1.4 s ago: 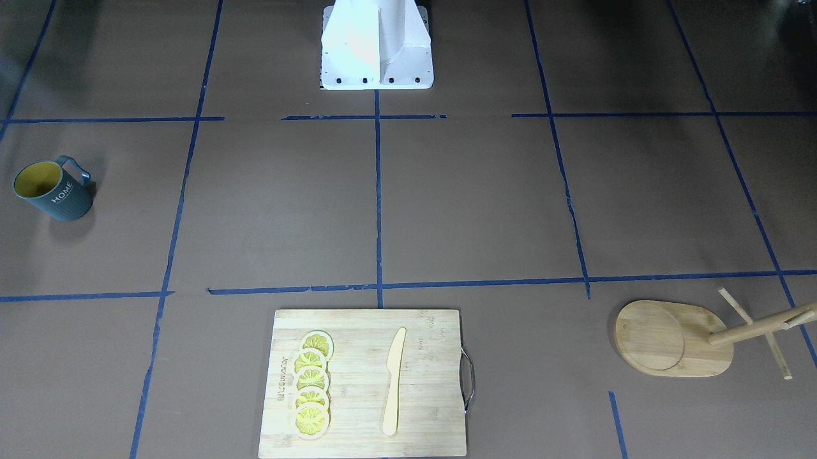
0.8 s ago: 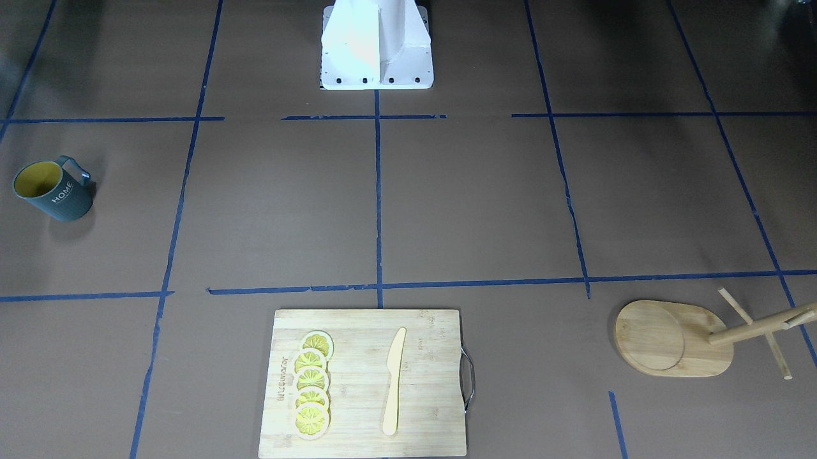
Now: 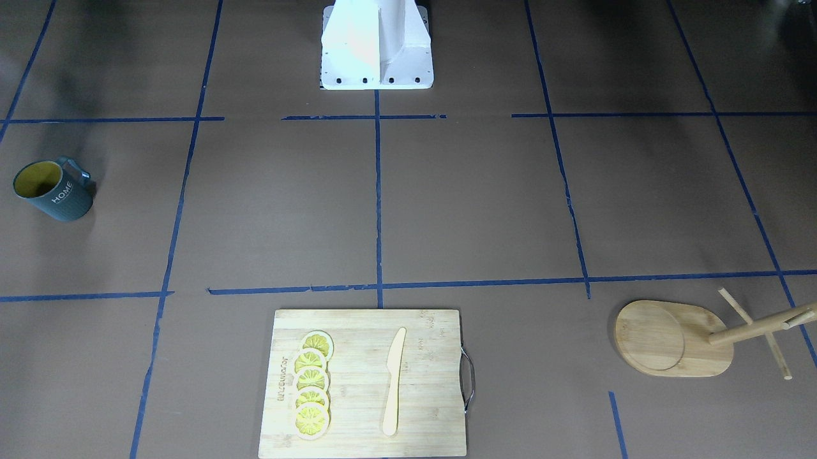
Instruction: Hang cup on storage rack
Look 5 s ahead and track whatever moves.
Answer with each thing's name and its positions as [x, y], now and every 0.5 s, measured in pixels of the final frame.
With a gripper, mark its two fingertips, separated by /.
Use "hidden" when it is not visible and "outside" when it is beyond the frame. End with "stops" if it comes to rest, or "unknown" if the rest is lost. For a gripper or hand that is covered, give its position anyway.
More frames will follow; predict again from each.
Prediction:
blue mug with yellow inside: [55, 189] [55, 189] [55, 189] [55, 189] [58, 188] [62, 187] [102, 192] [160, 202] [220, 207] [290, 191] [344, 183]
robot's right gripper: outside [6, 193]/outside [23, 188]/outside [42, 185]/outside [51, 182]/[3, 200] [51, 191]/[30, 199] [54, 191]/[52, 191] [110, 205]/[107, 205] [201, 205]/[199, 205] [272, 184]/[270, 184] [331, 171]/[329, 170]

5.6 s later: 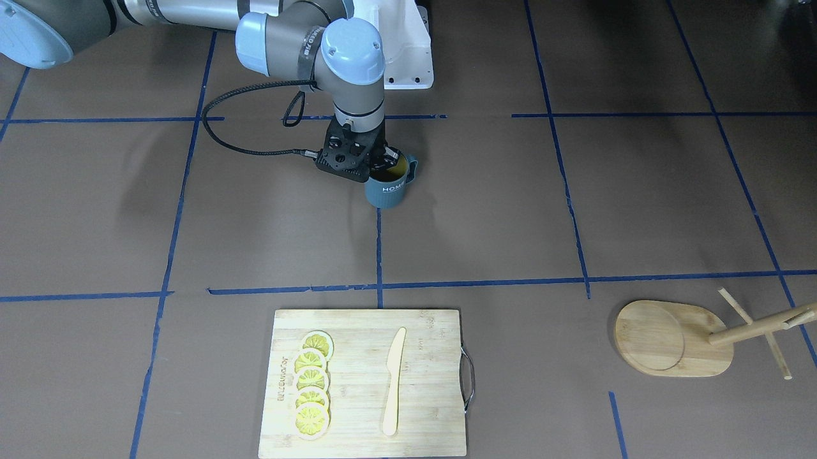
robot's left gripper: outside outside outside outside outside outside outside/[810, 183] [740, 226]/[693, 188] [652, 228]/[614, 187] [544, 221]/[512, 186] [472, 201]/[445, 168]
robot's right gripper: [368, 167]/[365, 167] [379, 175]/[364, 171] [374, 164]/[328, 157] [242, 204]/[183, 204] [55, 246]/outside outside outside stops

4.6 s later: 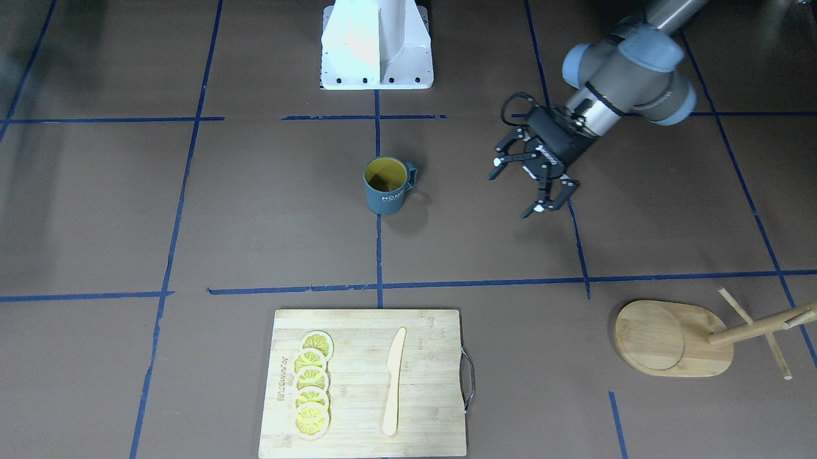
blue mug with yellow inside: [388, 185] [388, 185] [388, 185] [388, 185] [386, 184] [380, 183] [379, 187] [418, 215] [462, 247] [539, 276] [618, 304]
robot's left gripper: [524, 218]/[493, 183] [460, 196]/[434, 163] [425, 192]/[402, 159] [415, 196]/[394, 165] [406, 191]/[394, 173] [399, 184]/[395, 176] [398, 182]/[392, 174] [419, 199]/[411, 192] [460, 222]/[454, 218] [500, 235]/[502, 235] [589, 265]/[602, 269]

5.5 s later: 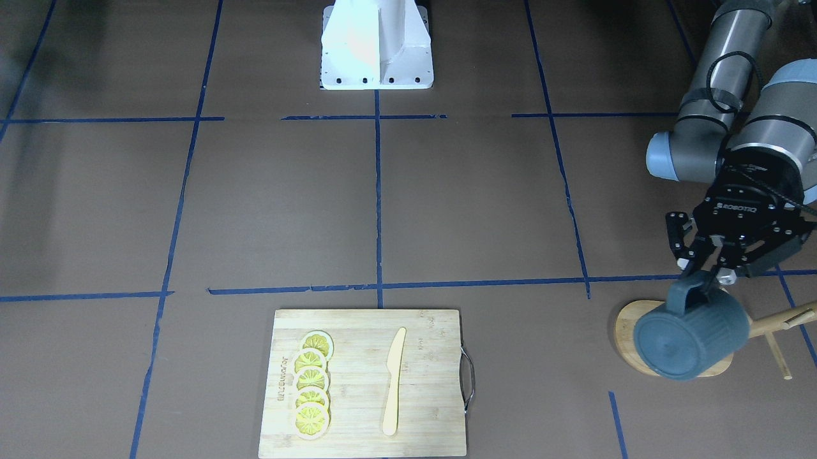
blue mug with yellow inside: [691, 330] [728, 333] [747, 329] [762, 324] [773, 321] [776, 319] [780, 335] stops
robot's left gripper: [681, 294]/[699, 299] [719, 297]/[738, 302] [750, 289]/[769, 294] [762, 291]/[781, 295] [769, 288]/[787, 292] [769, 289]/[787, 293] [753, 282]/[806, 294] [751, 258]/outside [758, 204]/outside [758, 187]/[798, 168] outside

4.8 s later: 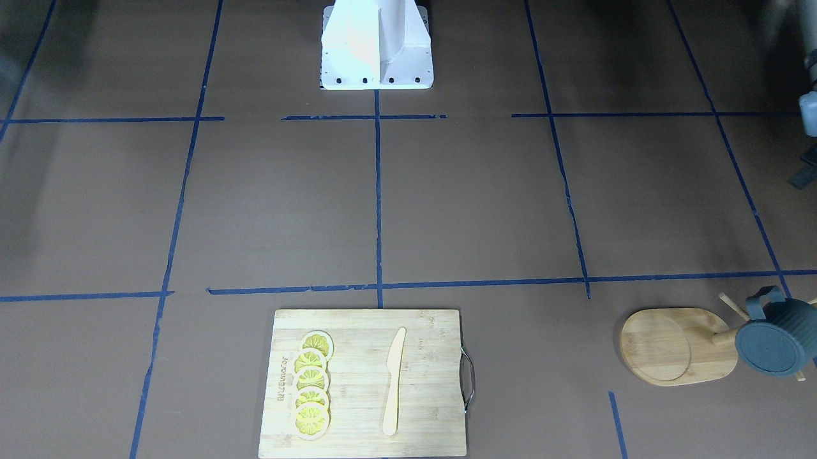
robot's left gripper: [792, 186]/[804, 165] outside outside outside outside outside outside outside outside stops

